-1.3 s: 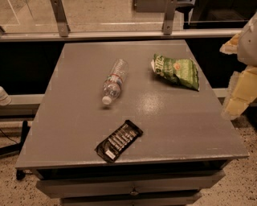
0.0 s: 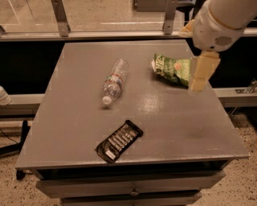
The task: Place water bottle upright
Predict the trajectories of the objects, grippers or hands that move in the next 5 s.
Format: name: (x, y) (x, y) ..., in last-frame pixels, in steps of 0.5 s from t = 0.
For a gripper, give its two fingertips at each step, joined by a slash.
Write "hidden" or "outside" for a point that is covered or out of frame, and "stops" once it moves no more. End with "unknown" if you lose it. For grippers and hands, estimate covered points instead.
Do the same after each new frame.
clear plastic water bottle: (115, 81) (115, 81) (115, 81) (115, 81) (115, 81) (115, 81) (115, 81) (112, 80) (110, 79) (109, 78) (108, 72)
robot gripper with yellow fingers: (179, 34)/(194, 93) (151, 42)/(174, 94) (123, 49)/(155, 96) (98, 56)/(138, 98) (84, 62)/(128, 100) (80, 68)/(127, 100) (78, 69)/(126, 97) (88, 76)/(120, 93) (93, 78)/(116, 91) (94, 78)/(113, 89) (93, 71)/(110, 83)

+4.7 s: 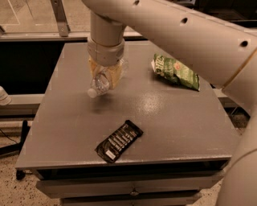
clear plastic water bottle: (108, 77) (108, 69) (109, 61) (114, 58) (122, 63) (125, 64) (127, 68) (128, 72) (129, 74) (131, 73) (131, 72)
robot gripper with yellow fingers: (95, 78)/(112, 88) (93, 68)/(108, 79) (95, 58)/(104, 70) (101, 52)/(105, 64) (114, 52)/(113, 65) (120, 52)/(118, 66) (126, 55)/(122, 70) (127, 59)/(123, 74) (128, 61)/(124, 76) (129, 61)/(124, 76) (135, 53)/(125, 86)

